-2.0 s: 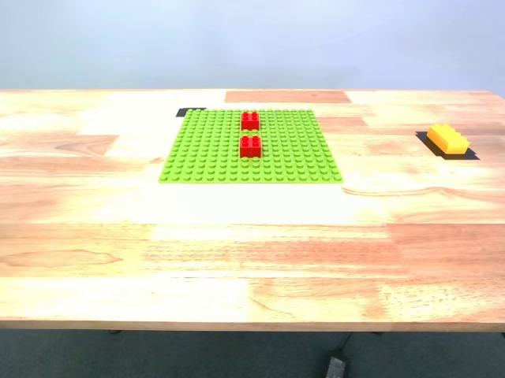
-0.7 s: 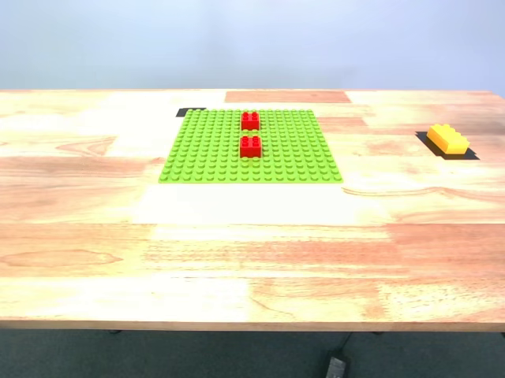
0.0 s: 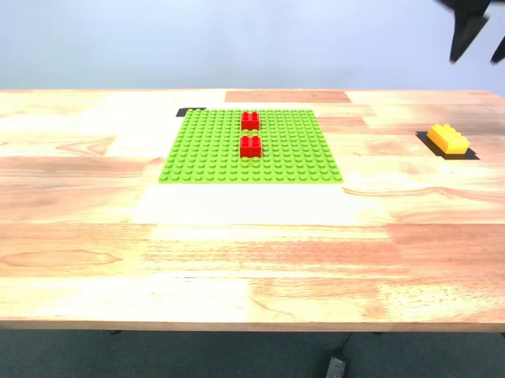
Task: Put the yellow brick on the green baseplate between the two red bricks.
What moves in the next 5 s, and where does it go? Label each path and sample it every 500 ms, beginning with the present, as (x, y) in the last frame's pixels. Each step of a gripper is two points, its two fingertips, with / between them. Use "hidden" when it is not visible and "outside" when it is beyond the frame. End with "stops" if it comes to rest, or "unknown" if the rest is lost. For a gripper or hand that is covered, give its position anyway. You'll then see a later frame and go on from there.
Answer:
yellow brick: (448, 139) (448, 139) (448, 139) (449, 139) (438, 103) (376, 50) (301, 62) (281, 88) (261, 115) (250, 131) (251, 132)
right gripper: (452, 62)/(493, 63) (443, 108)/(481, 109) (432, 130)/(468, 129) (429, 143)/(459, 139) (424, 109)/(445, 102) (366, 58)/(380, 50) (296, 72)/(303, 61) (278, 97)/(282, 87) (259, 122)/(262, 112) (250, 138)/(250, 128) (250, 139)/(251, 128)

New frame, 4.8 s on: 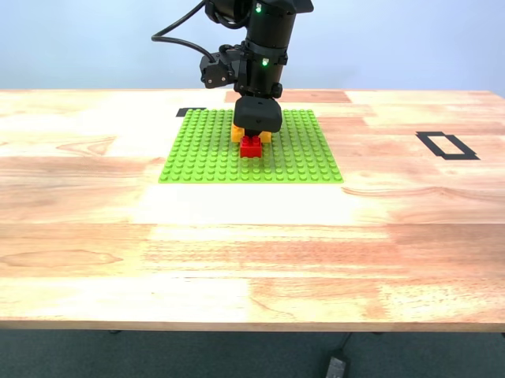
right gripper: (251, 139)/(252, 129) (249, 139)/(251, 125) (245, 121)/(246, 117) (251, 124)/(252, 120) (249, 129)/(250, 126) (257, 94)/(258, 91) outside outside outside outside outside

